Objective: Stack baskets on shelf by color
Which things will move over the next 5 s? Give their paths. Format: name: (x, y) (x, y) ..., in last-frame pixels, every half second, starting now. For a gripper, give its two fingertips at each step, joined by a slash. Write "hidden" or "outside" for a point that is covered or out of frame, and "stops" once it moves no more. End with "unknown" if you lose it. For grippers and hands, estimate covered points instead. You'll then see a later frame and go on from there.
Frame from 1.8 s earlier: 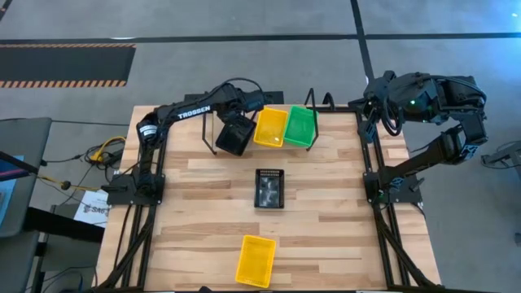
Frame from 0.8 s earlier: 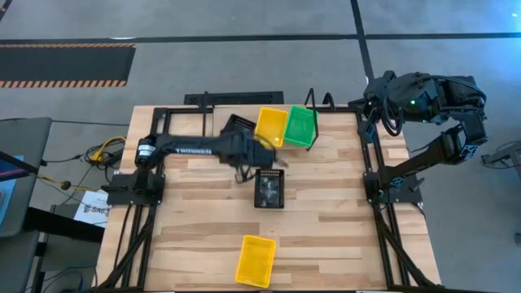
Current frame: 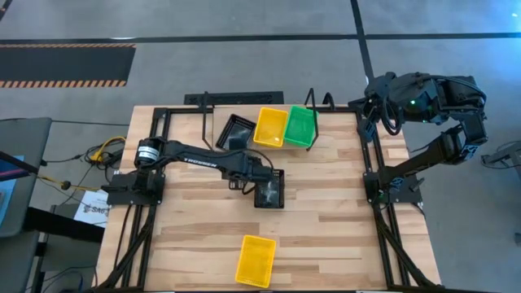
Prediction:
black basket: (269, 189) (269, 189) (269, 189) (269, 189) (269, 189) (269, 189) (269, 189) (270, 188) (271, 187) (275, 183) (269, 165)
robot's left gripper: (238, 159)/(238, 159) (240, 150)/(240, 150) (234, 149)/(234, 149) (247, 179)/(247, 179) (255, 196)/(255, 196) (261, 183)/(263, 184) (254, 183)/(261, 185) (251, 185)/(258, 185) (256, 188)/(264, 188) (264, 191)/(265, 191) (253, 164)/(253, 164)
robot's right gripper: (348, 106)/(348, 105) (348, 106)/(348, 105) (348, 105)/(348, 105) (349, 102)/(350, 101) (350, 100)/(350, 99) (350, 100)/(350, 100) (353, 98)/(354, 98) (360, 96)/(360, 96) stops

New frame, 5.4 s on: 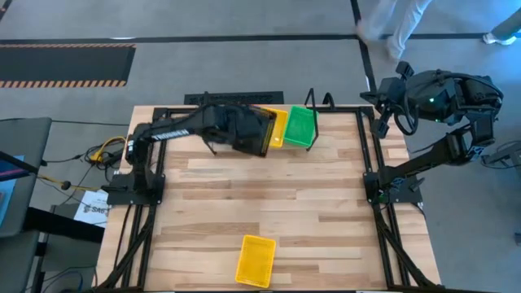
black basket: (255, 130) (246, 122) (241, 122) (240, 125) stops
robot's left gripper: (239, 131)/(239, 131) (227, 112)/(227, 112) (231, 120)/(231, 120) (228, 122)/(228, 122) (229, 122)/(229, 122) (229, 124)/(229, 124) (227, 122)/(231, 123) (226, 124)/(226, 124) (240, 157)/(240, 157) (233, 207)/(233, 207) (244, 220)/(244, 220)

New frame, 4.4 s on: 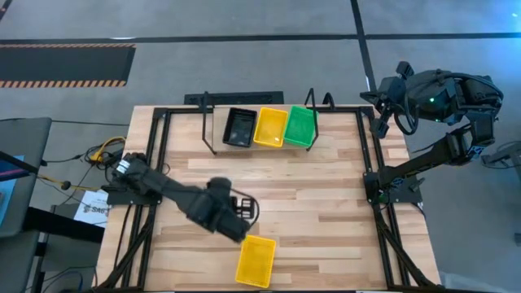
yellow basket: (256, 261) (256, 261) (256, 261) (256, 261) (256, 261) (256, 261) (256, 257) (252, 217) (245, 147) (259, 121) (272, 118)
robot's left gripper: (234, 201)/(234, 201) (245, 216)/(245, 216) (236, 228)/(238, 228) (234, 240)/(238, 240) (241, 247)/(245, 247) (243, 249)/(247, 249) (244, 253)/(248, 253) (240, 211)/(240, 211) (226, 132)/(226, 132) (247, 104)/(247, 104) (268, 114)/(268, 114)

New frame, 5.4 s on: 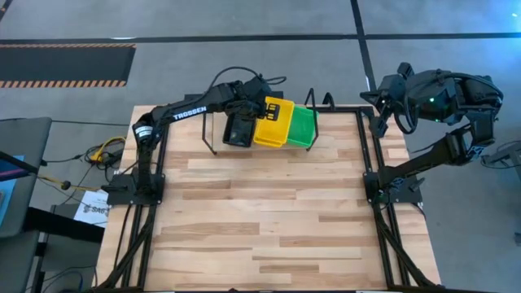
yellow basket: (274, 120) (271, 124) (271, 124) (271, 125) (270, 126) (269, 131) stops
robot's left gripper: (265, 112)/(265, 112) (261, 115)/(261, 115) (261, 114)/(261, 114) (260, 113)/(260, 113) (261, 117)/(261, 117) (260, 121)/(260, 121) (260, 117)/(264, 118) (255, 95)/(259, 97) (224, 132)/(224, 132) (209, 160)/(209, 160) (206, 146)/(206, 146)
robot's right gripper: (360, 96)/(360, 96) (360, 97)/(360, 96) (360, 97)/(360, 96) (360, 97)/(360, 96) (360, 97)/(360, 96) (360, 96)/(360, 96) (360, 96)/(360, 96) (356, 102)/(356, 102) (341, 139)/(341, 139) (322, 150)/(322, 150) (329, 135)/(329, 135)

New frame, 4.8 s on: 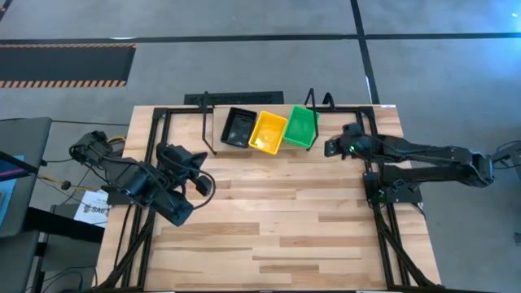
robot's left gripper: (206, 153)/(206, 153) (206, 141)/(206, 141) (204, 135)/(204, 135) (203, 135)/(203, 135) (203, 135)/(203, 135) (204, 136)/(204, 136) (206, 129)/(206, 129) (229, 116)/(229, 116) (225, 121)/(225, 121) (236, 120)/(236, 120) (229, 116)/(229, 116)
robot's right gripper: (329, 141)/(329, 141) (322, 122)/(322, 122) (313, 119)/(313, 119) (313, 121)/(313, 121) (317, 125)/(317, 125) (312, 120)/(312, 120) (316, 110)/(316, 110) (333, 114)/(333, 114) (331, 119)/(331, 119) (327, 117)/(327, 117) (325, 117)/(325, 117)

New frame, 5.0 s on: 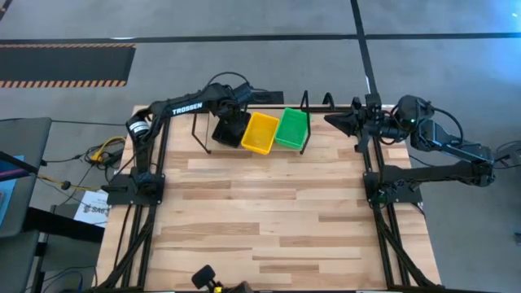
robot's left gripper: (229, 116)/(229, 116) (224, 114)/(224, 114) (217, 125)/(217, 125) (240, 121)/(240, 121) (255, 127)/(255, 127) (259, 122)/(259, 122) (252, 114)/(252, 114) (260, 120)/(260, 120) (259, 123)/(259, 123) (256, 115)/(256, 115) (256, 111)/(256, 111)

